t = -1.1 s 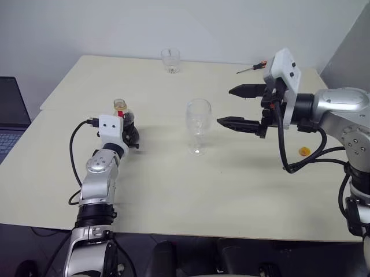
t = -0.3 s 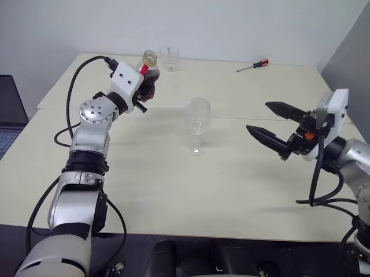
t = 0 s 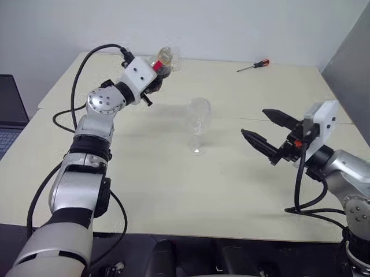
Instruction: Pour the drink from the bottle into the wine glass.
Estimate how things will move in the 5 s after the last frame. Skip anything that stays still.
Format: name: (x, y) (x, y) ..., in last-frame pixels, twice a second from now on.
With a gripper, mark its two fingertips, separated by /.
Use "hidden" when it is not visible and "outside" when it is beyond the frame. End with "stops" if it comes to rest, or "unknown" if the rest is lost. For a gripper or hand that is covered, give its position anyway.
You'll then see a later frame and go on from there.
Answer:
plastic bottle of dark drink: (154, 74) (166, 80) (173, 80) (172, 79) (171, 77) (171, 77) (172, 78) (173, 77) (171, 75) stops
left gripper: (150, 62)/(165, 77) (165, 67)/(176, 85) (173, 68)/(175, 87) (174, 68)/(172, 86) (174, 67)/(169, 86) (176, 67)/(168, 85) (178, 68)/(169, 85) (179, 68)/(168, 85) (176, 66)/(167, 83) (175, 63)/(166, 81) (175, 63)/(167, 81)
right gripper: (262, 111)/(241, 130) (251, 126)/(231, 146) (246, 127)/(225, 147) (246, 127)/(225, 147) (246, 127)/(226, 148) (245, 126)/(226, 147) (246, 125)/(226, 146) stops

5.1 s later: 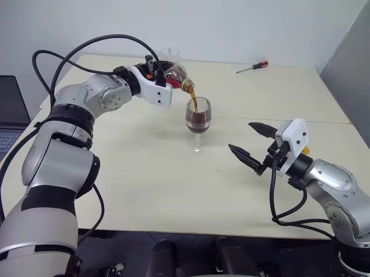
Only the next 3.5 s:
plastic bottle of dark drink: (172, 73) (174, 71) (166, 72) (129, 97) (119, 117) (118, 118) stops
left gripper: (175, 63)/(167, 81) (174, 61)/(171, 79) (159, 62)/(173, 78) (117, 94)/(137, 97) (105, 116)/(129, 116) (98, 115)/(132, 116) (88, 100)/(118, 106) (114, 81)/(134, 102)
right gripper: (248, 123)/(228, 144) (247, 122)/(227, 143) (245, 119)/(226, 141) (239, 107)/(220, 131) (232, 94)/(216, 122) (228, 101)/(214, 129) (234, 103)/(223, 130) (246, 110)/(240, 138)

